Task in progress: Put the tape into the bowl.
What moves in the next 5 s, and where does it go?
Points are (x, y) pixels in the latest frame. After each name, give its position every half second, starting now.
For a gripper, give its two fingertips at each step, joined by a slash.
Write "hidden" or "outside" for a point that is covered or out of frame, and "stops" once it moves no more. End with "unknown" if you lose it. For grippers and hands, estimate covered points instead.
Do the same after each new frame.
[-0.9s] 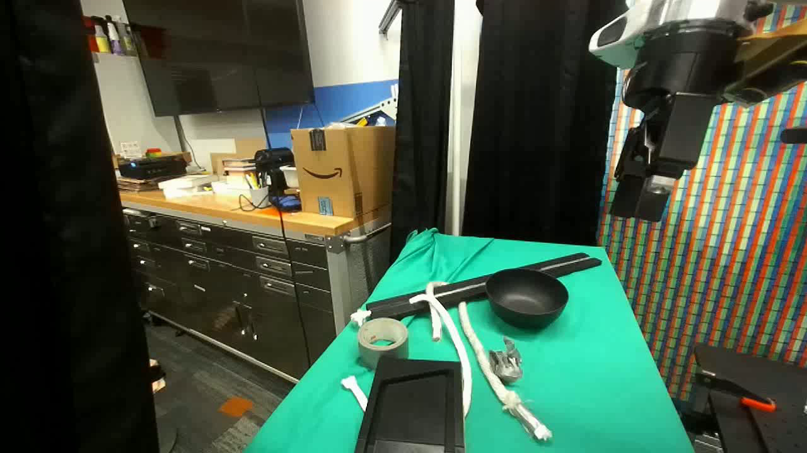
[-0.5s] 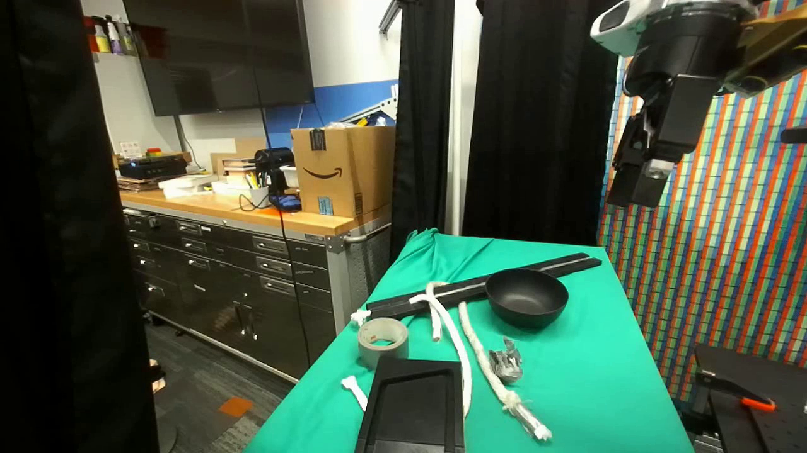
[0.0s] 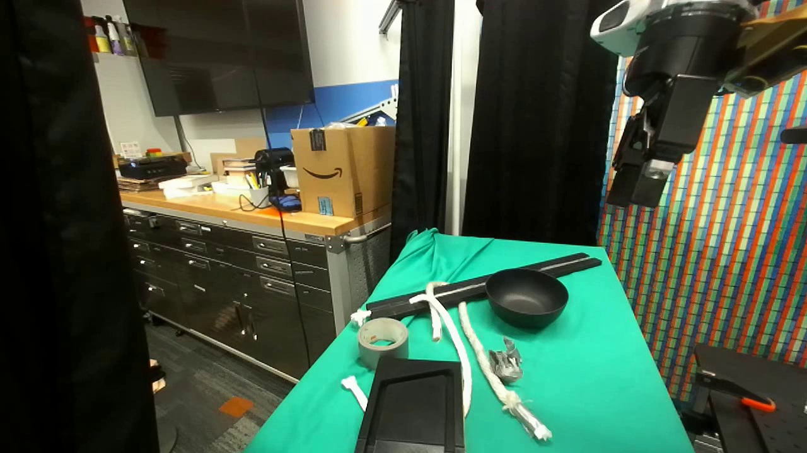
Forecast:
gripper: (616, 205)/(639, 206) (617, 211)/(638, 214) (619, 203)/(628, 206) (576, 189)/(570, 188) (480, 173)/(443, 163) (427, 197)/(376, 189) (404, 242)/(350, 238) (404, 248)/(356, 246) (419, 266)/(375, 268) (424, 293)/(381, 299) (424, 313)/(382, 320)

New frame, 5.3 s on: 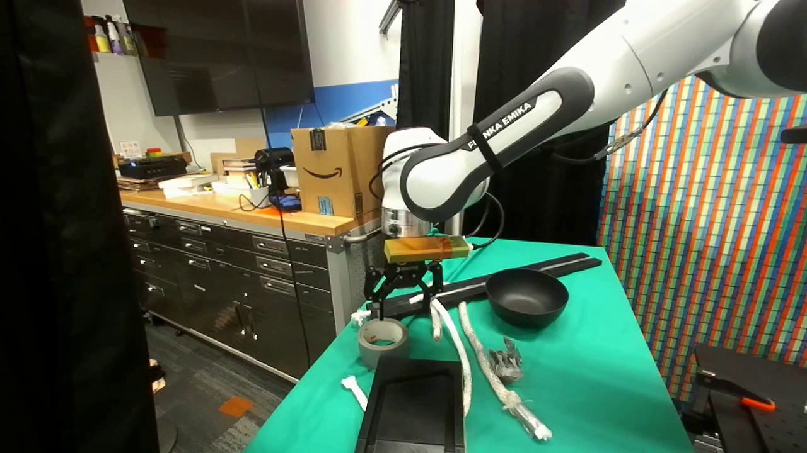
grey tape roll: (383, 342) (383, 342) (383, 343) (383, 343) (381, 335) (371, 302) (414, 291) (461, 282) (504, 275) (519, 276) (527, 276)
gripper: (424, 312)/(383, 318) (428, 324)/(387, 331) (426, 331)/(390, 338) (413, 338)/(401, 340) (408, 338)/(402, 339) (398, 298)/(391, 299) (433, 251)/(426, 251) (494, 261)/(488, 262) (529, 271)/(523, 272) (543, 272)/(537, 272) (552, 271)/(544, 272)

